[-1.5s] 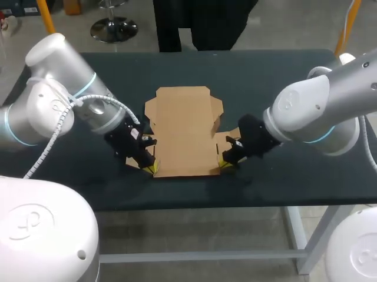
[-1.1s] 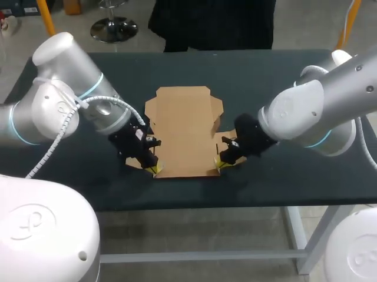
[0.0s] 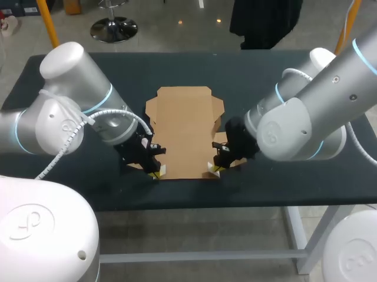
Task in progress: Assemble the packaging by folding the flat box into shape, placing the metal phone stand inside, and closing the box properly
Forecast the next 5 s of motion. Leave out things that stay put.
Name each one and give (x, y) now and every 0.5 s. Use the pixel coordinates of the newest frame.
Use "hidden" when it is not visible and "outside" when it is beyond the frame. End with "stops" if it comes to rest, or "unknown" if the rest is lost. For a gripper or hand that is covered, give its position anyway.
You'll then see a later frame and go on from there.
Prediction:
robot's left gripper: (156, 173) (157, 174) (160, 177) (161, 177) (155, 170) (143, 163) (137, 156) (130, 147) (122, 134) (115, 122) (112, 114)
robot's right gripper: (218, 168) (216, 169) (215, 171) (214, 169) (224, 166) (236, 160) (248, 154) (256, 145) (262, 132) (263, 117) (264, 111)

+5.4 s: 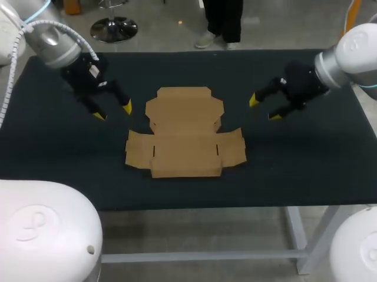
brown cardboard box: (185, 135) (185, 135) (185, 135) (185, 135) (185, 135) (185, 135) (185, 135) (185, 134) (185, 131) (186, 128) (188, 124)
robot's left gripper: (114, 111) (114, 107) (116, 102) (116, 102) (115, 104) (111, 107) (106, 109) (103, 112) (104, 113) (111, 108) (112, 110)
robot's right gripper: (264, 110) (256, 105) (245, 102) (238, 104) (232, 104) (230, 106) (225, 107) (219, 108) (218, 106) (221, 98) (224, 97)

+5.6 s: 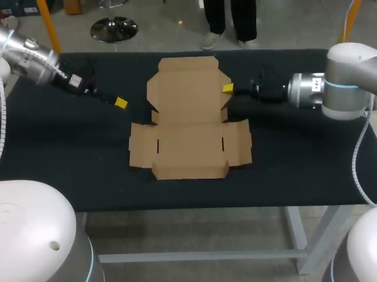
brown cardboard box: (190, 120) (187, 116) (184, 112) (181, 109) (178, 104) (176, 102) (175, 100) (174, 99) (173, 98) (173, 97) (173, 93)
robot's left gripper: (118, 102) (124, 94) (130, 86) (133, 87) (145, 82) (150, 79) (154, 75) (154, 74) (154, 74) (154, 75) (153, 70)
robot's right gripper: (227, 90) (227, 86) (223, 82) (220, 79) (216, 76) (214, 73) (213, 71) (213, 71) (213, 70) (213, 71) (227, 66)

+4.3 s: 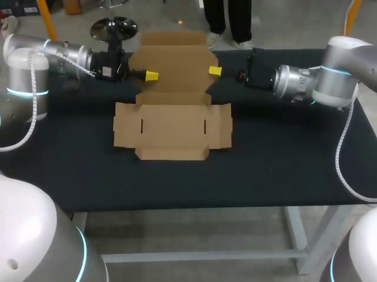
brown cardboard box: (173, 98) (173, 96) (174, 90) (176, 84) (178, 79) (179, 78) (182, 77) (187, 79) (189, 83) stops
robot's left gripper: (153, 75) (153, 73) (154, 63) (157, 56) (157, 56) (156, 55) (161, 53) (164, 56) (166, 62) stops
robot's right gripper: (213, 71) (219, 68) (240, 69) (249, 79) (249, 80) (242, 90) (247, 104) (249, 119) (245, 129) (239, 129) (231, 131)

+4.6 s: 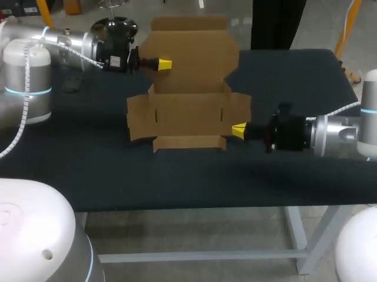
brown cardboard box: (189, 85) (189, 86) (188, 87) (188, 88) (187, 88) (186, 88) (186, 89) (185, 89) (185, 90) (184, 93) (185, 98)
robot's left gripper: (166, 63) (165, 64) (165, 65) (166, 67) (163, 69) (164, 68) (162, 69) (161, 69) (161, 69) (161, 76) (162, 86)
robot's right gripper: (238, 129) (229, 131) (219, 134) (207, 143) (198, 144) (191, 144) (188, 143) stops

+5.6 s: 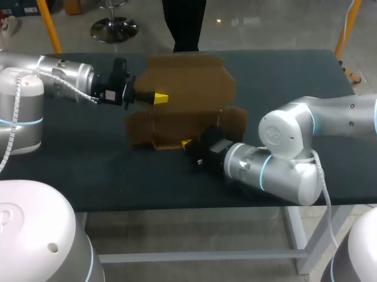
robot's right gripper: (187, 143) (187, 143) (186, 143) (186, 143) (186, 143) (186, 143) (186, 143) (186, 143) (190, 147) (209, 157) (237, 157)

